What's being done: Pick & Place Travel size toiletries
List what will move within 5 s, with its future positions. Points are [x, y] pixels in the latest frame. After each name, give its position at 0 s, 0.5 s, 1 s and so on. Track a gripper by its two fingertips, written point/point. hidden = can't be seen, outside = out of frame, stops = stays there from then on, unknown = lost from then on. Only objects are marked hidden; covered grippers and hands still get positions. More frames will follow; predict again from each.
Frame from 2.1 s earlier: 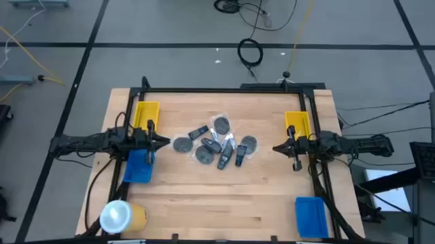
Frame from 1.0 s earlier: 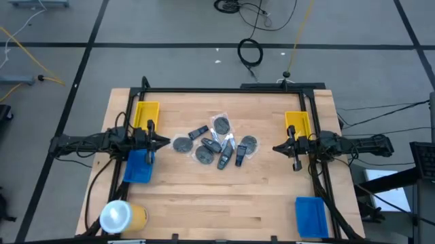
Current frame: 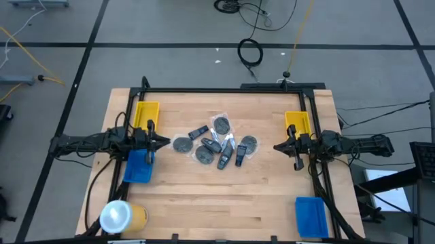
robot's right gripper: [273, 149]/[273, 149] [267, 158]/[267, 158] [253, 167]/[253, 158] [230, 163]/[238, 152] [237, 157]/[246, 152] [232, 159]/[240, 154] [235, 162]/[241, 158] [240, 164]/[243, 161] [279, 142]/[283, 140] [295, 135]/[300, 134] [297, 131]/[301, 130]

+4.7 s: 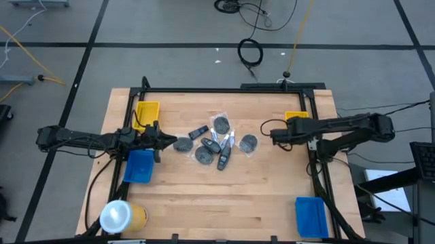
robot's left gripper: [178, 138]/[178, 140] [178, 138]/[178, 140] [178, 138]/[178, 140] [178, 139]/[178, 140] [186, 136]/[186, 137] [205, 139]/[206, 143] [216, 139]/[216, 151] [214, 143]/[215, 150] [185, 120]/[191, 126] [148, 107]/[156, 108] [142, 111]/[151, 113]
robot's right gripper: [297, 135]/[302, 134] [291, 127]/[296, 126] [292, 125]/[300, 122] [256, 121]/[263, 116] [235, 154]/[235, 145] [237, 155]/[238, 145] [242, 158]/[242, 145] [243, 158]/[243, 146] [245, 155]/[247, 143] stops

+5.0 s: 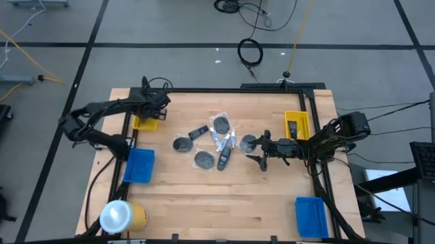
small toothpaste tube: [215, 138] [215, 138] [215, 138] [215, 138] [215, 138] [215, 136] [214, 134] [207, 136] [202, 138] hidden hidden
robot's left gripper: [142, 111]/[151, 113] [152, 106]/[161, 108] [201, 123]/[206, 130] [213, 129]/[217, 137] [205, 128]/[213, 131] [213, 140]/[221, 141] [211, 137]/[218, 138] [211, 138]/[211, 138] [183, 162]/[184, 162] [140, 167]/[141, 167] [131, 168]/[138, 169]

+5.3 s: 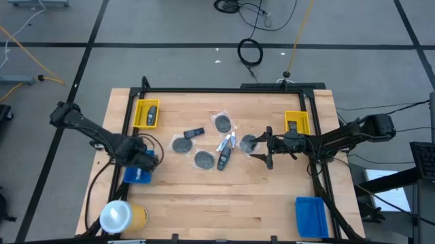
gray disc in clear wrapper: [249, 143] [249, 143] [249, 143] [248, 144] [244, 146] [247, 148] [273, 169] [309, 210] [313, 213] [310, 216] [310, 216]
robot's left gripper: [131, 163]/[144, 164] [195, 144]/[201, 151] [230, 143]/[232, 149] [240, 144]/[242, 148] [242, 140]/[244, 143] [231, 133]/[233, 137] [232, 144]/[235, 147] stops
robot's right gripper: [249, 153]/[249, 141] [249, 153]/[250, 141] [253, 145]/[257, 136] [250, 146]/[253, 139] [248, 146]/[249, 142] [252, 140]/[252, 140] [282, 164]/[282, 164] [319, 205]/[319, 205] [316, 208]/[316, 208] [310, 211]/[312, 205] [258, 176]/[259, 169]

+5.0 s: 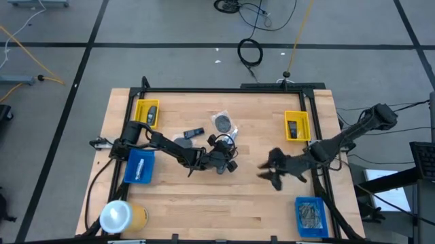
small toothpaste tube: [223, 143] [223, 143] [223, 143] [223, 143] [223, 142] hidden hidden hidden hidden hidden [145, 169]
robot's left gripper: [235, 144]/[237, 147] [229, 144]/[231, 147] [216, 137]/[219, 139] [220, 135]/[227, 140] [221, 138]/[225, 141] [216, 137]/[216, 137] [158, 156]/[159, 157] [138, 166]/[140, 166] [133, 167]/[141, 169] [184, 147]/[192, 152] [214, 141]/[220, 149]
robot's right gripper: [258, 176]/[259, 169] [247, 152]/[251, 143] [247, 148]/[253, 140] [249, 150]/[254, 144] [250, 150]/[255, 144] [250, 150]/[255, 144] [250, 150]/[255, 144] [250, 150]/[255, 144] [250, 150]/[255, 144] [249, 152]/[253, 146] [249, 138]/[253, 131]

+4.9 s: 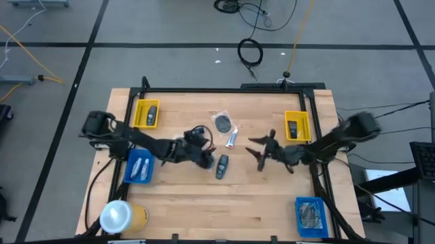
gray disc in clear wrapper: [223, 123] [223, 123] [223, 123] [223, 123] [225, 128] [235, 133] [237, 140] [240, 147] [271, 174] [302, 201] [313, 213]
robot's left gripper: [211, 140]/[217, 148] [213, 138]/[219, 147] [207, 112]/[214, 118] [213, 112]/[219, 117] [221, 123]/[221, 123] [231, 125]/[231, 125] [235, 132]/[235, 133] [234, 133]/[235, 140] [219, 130]/[226, 139] [223, 139]/[229, 147] [223, 140]/[229, 148]
robot's right gripper: [246, 146]/[249, 138] [252, 140]/[255, 132] [244, 141]/[249, 131] [242, 135]/[247, 124] [242, 135]/[247, 125] [243, 139]/[246, 131] [241, 139]/[242, 134] [243, 151]/[243, 150] [286, 192]/[285, 192] [323, 207]/[323, 206] [318, 217]/[318, 216]

